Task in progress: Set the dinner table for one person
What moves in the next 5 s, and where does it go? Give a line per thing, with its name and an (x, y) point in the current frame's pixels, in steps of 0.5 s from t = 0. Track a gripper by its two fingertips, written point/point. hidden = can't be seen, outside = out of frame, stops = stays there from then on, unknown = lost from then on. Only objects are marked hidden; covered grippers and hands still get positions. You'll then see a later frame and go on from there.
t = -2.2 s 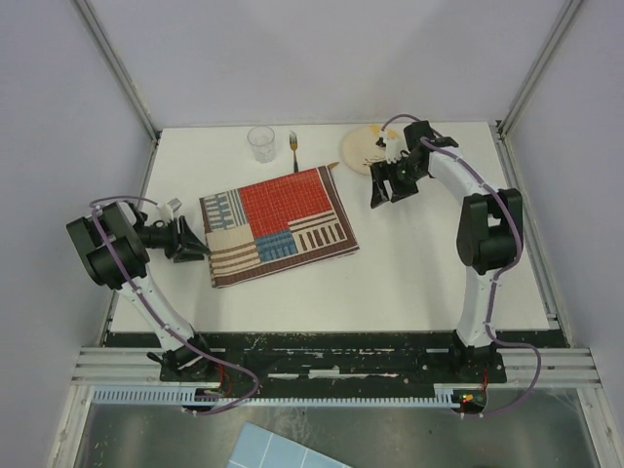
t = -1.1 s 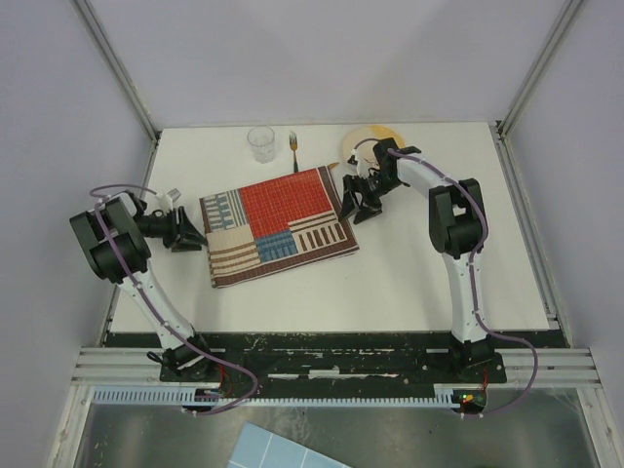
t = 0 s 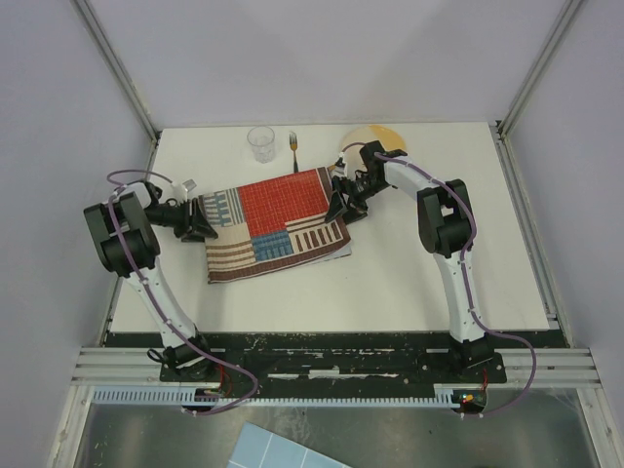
patchwork placemat: (275, 225) (276, 225) (278, 223) (280, 221) (282, 220) (282, 218) (278, 210) (275, 200) (277, 190) (281, 172) (287, 145)
gold knife with green handle: (316, 173) (316, 173) (316, 173) hidden hidden hidden hidden (316, 171) (304, 170) (297, 170) (297, 170)
robot's left gripper: (212, 241)/(218, 237) (216, 238)/(222, 235) (222, 234)/(228, 231) (225, 229)/(232, 226) (232, 224)/(232, 224) (235, 223)/(235, 223) (234, 198)/(234, 198) (236, 180)/(236, 180) (249, 144)/(249, 144) (261, 131)/(261, 131) (260, 89)/(260, 89)
robot's right gripper: (326, 222)/(338, 226) (325, 223)/(337, 226) (326, 223)/(337, 226) (326, 223)/(337, 226) (326, 223)/(337, 227) (326, 223)/(337, 227) (329, 224)/(341, 227) (351, 216)/(366, 218) (339, 207)/(352, 210) stops

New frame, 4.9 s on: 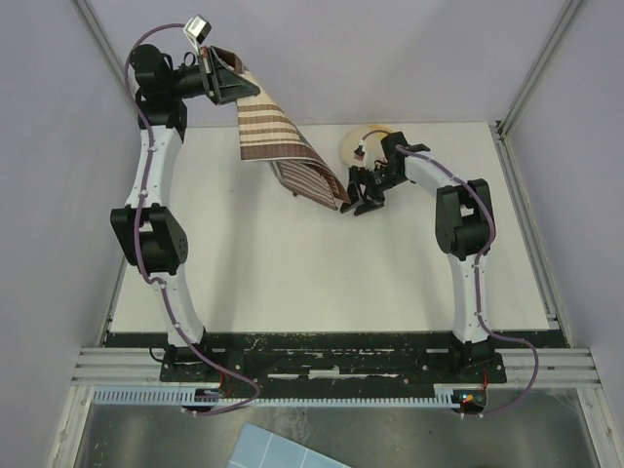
patchwork placemat: (285, 143) (297, 153) (324, 187) (321, 251) (311, 252) (323, 216) (360, 198) (373, 184) (348, 220) (333, 237) (319, 241)
robot's left gripper: (260, 90)/(260, 90) (288, 101)/(288, 101) (326, 131)/(326, 131) (319, 221)/(319, 221) (302, 214)/(302, 214) (331, 175)/(331, 175) (369, 149)/(369, 149) (376, 140)/(376, 140) (334, 190)/(334, 190) (312, 228)/(312, 228) (285, 215)/(294, 226)
robot's right gripper: (343, 211)/(355, 213) (352, 205)/(364, 208) (385, 188)/(397, 193) (395, 190)/(407, 196) (395, 188)/(406, 195) (397, 188)/(408, 195) (401, 187)/(412, 194) stops

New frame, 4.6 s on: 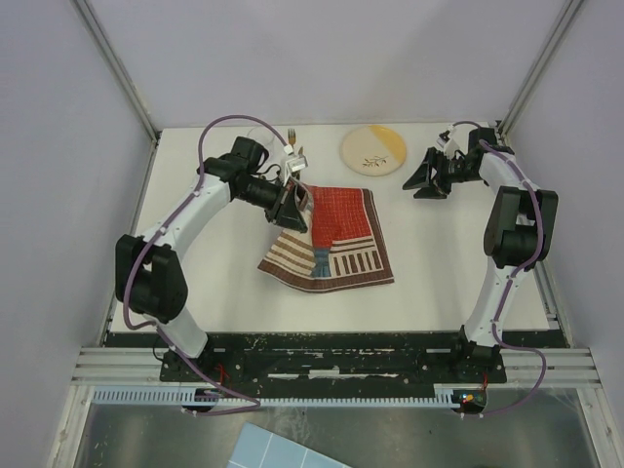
patchwork placemat: (330, 240) (314, 242) (308, 243) (307, 243) (307, 243) (307, 243) (307, 243) (305, 247) (303, 251) (305, 250) (308, 247)
robot's left gripper: (307, 229)/(307, 230) (276, 209)/(286, 220) (263, 194)/(275, 206) (266, 199)/(279, 210) (258, 204)/(271, 213) (251, 209)/(265, 218) (241, 210)/(257, 218) stops
robot's right gripper: (405, 187)/(415, 195) (405, 187)/(414, 195) (405, 187)/(414, 195) (380, 193)/(392, 197) (362, 191)/(375, 193) (359, 193)/(372, 195) (356, 197)/(367, 199) (365, 207)/(365, 207) (370, 217)/(370, 217) (371, 216)/(371, 216) (371, 206)/(371, 206)

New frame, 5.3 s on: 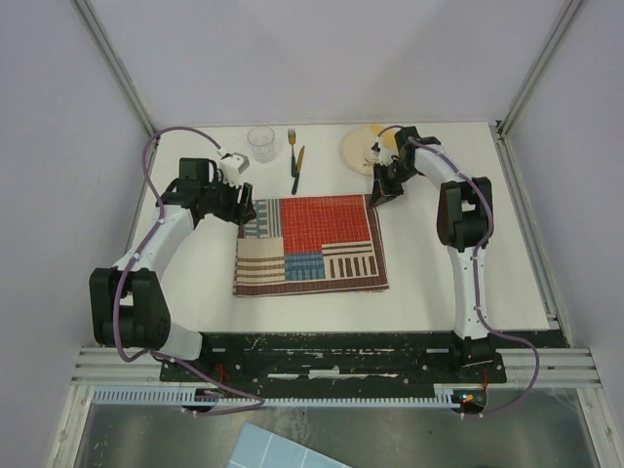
robot's left gripper: (239, 207)/(255, 215) (234, 209)/(250, 216) (218, 234)/(235, 240) (213, 242)/(230, 248) (212, 246)/(228, 251) (221, 254)/(221, 254) (223, 257)/(223, 257) (226, 257)/(226, 257) (228, 257)/(228, 257) (228, 235)/(230, 235) (267, 149)/(278, 155)
robot's right gripper: (371, 207)/(371, 207) (370, 207)/(370, 207) (372, 209)/(383, 208) (394, 237)/(394, 237) (400, 256)/(400, 256) (394, 262)/(394, 262) (389, 265)/(389, 265) (384, 268)/(384, 268) (380, 271)/(380, 271) (388, 243)/(389, 242) (398, 172)/(411, 169)

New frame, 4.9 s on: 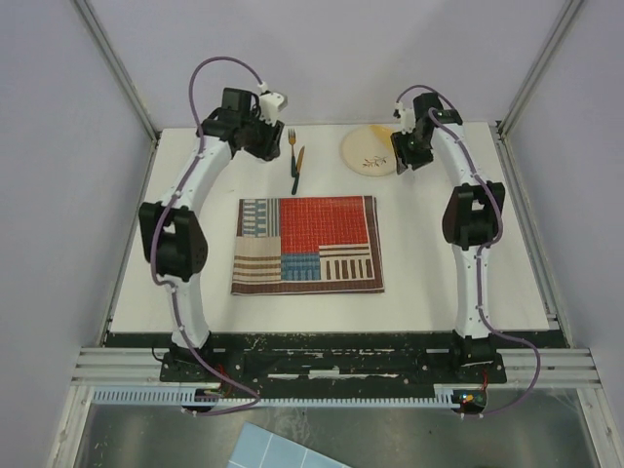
robot's left gripper: (269, 148)/(279, 154) (314, 149)/(329, 158) (327, 140)/(344, 151) (329, 143)/(346, 154) (331, 142)/(349, 153) (342, 152)/(359, 159) (342, 154)/(359, 159) (336, 157)/(353, 161) (340, 155)/(340, 155) (341, 156)/(341, 156) (345, 159)/(345, 159)
robot's right gripper: (399, 172)/(412, 168) (406, 162)/(419, 160) (400, 161)/(412, 160) (396, 156)/(408, 155) (394, 156)/(405, 156) (392, 156)/(404, 156) (391, 158)/(402, 158) (394, 158)/(400, 159) (398, 159)/(398, 159) (400, 161)/(400, 161) (405, 174)/(405, 174)

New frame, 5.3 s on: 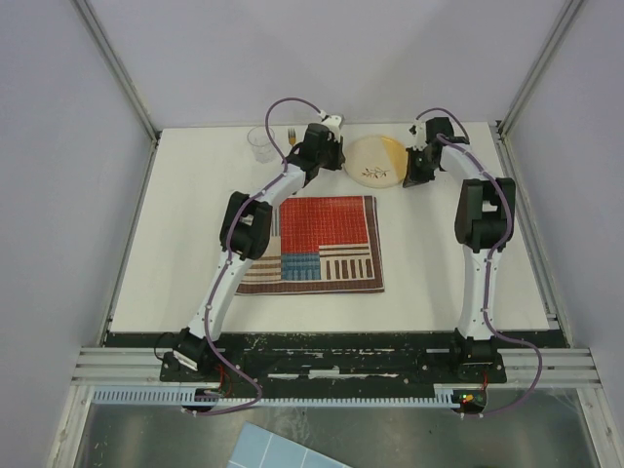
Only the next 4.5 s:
robot's left gripper: (346, 160)/(346, 160) (342, 165)/(350, 167) (340, 164)/(351, 167) (341, 163)/(352, 166) (347, 160)/(357, 164) (318, 153)/(331, 156) (322, 154)/(336, 156) (327, 158)/(342, 159) (336, 161)/(351, 163) (341, 163)/(354, 165)
robot's right gripper: (406, 185)/(406, 185) (408, 165)/(417, 164) (405, 163)/(414, 163) (402, 163)/(410, 163) (396, 166)/(404, 166) (397, 166)/(404, 166) (397, 166)/(404, 167) (397, 166)/(404, 167) (396, 167)/(403, 167) (403, 168)/(403, 168)

